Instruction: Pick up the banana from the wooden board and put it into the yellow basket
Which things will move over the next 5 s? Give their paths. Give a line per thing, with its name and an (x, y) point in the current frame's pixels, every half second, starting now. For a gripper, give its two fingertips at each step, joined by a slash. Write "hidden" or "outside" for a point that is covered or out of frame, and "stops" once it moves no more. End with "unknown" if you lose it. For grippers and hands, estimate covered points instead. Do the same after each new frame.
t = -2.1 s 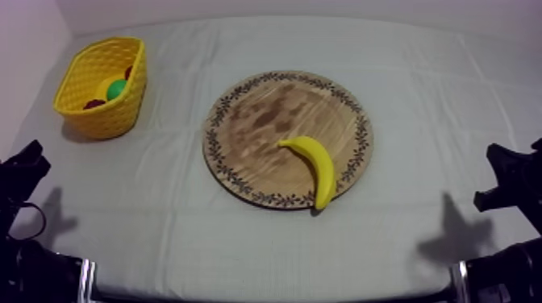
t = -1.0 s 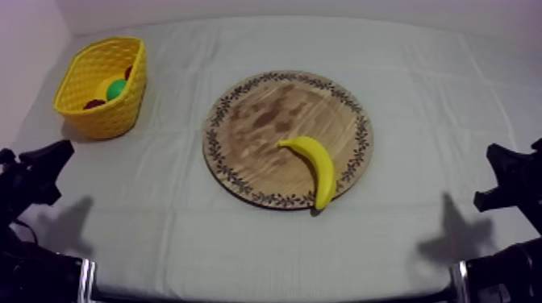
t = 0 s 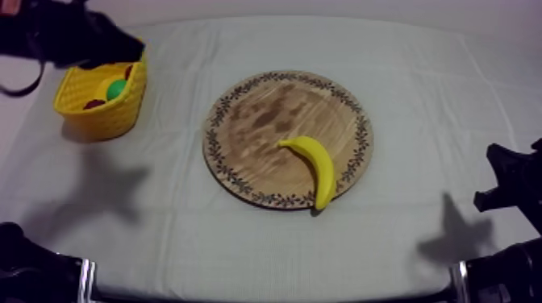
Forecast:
robot's left gripper: (140, 55)/(141, 55) (246, 49)/(246, 49) (318, 94)/(318, 94) (325, 84)/(327, 89) (334, 84)/(333, 92) (339, 62)/(327, 118) (340, 95)/(325, 160) (326, 130)/(313, 187) (321, 126)/(308, 176) (320, 129)/(307, 171) (317, 138)/(306, 168)

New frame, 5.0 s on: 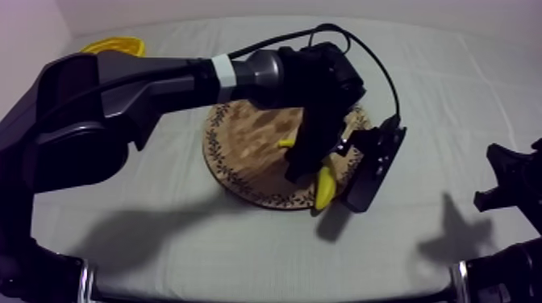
yellow banana: (317, 159) (317, 162) (332, 146) (356, 120) (313, 80) (270, 40) (215, 14) (151, 12) (108, 24) (97, 40) (89, 56)
robot's left gripper: (317, 138)/(306, 168) (312, 146)/(305, 166) (324, 127)/(319, 149) (336, 97)/(333, 122) (312, 68)/(316, 92) (259, 38)/(270, 56) (203, 15)/(217, 27) (140, 20)/(156, 25) (86, 31)/(103, 31) (67, 42)/(85, 39) (80, 71)/(98, 68)

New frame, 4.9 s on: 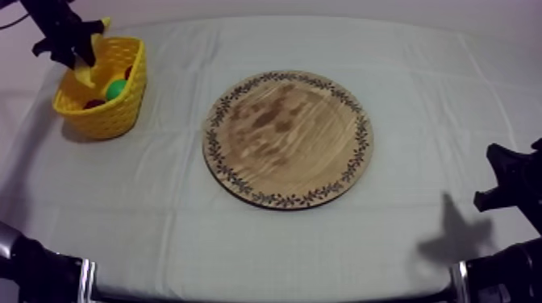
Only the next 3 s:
yellow banana: (88, 53) (94, 65) (99, 76) (103, 85) stops
robot's left gripper: (77, 67)/(94, 64) (79, 83)/(109, 79) (65, 76)/(106, 68) (63, 79)/(94, 75) (54, 92)/(76, 93) (51, 142)/(58, 141) (47, 161)/(47, 161)

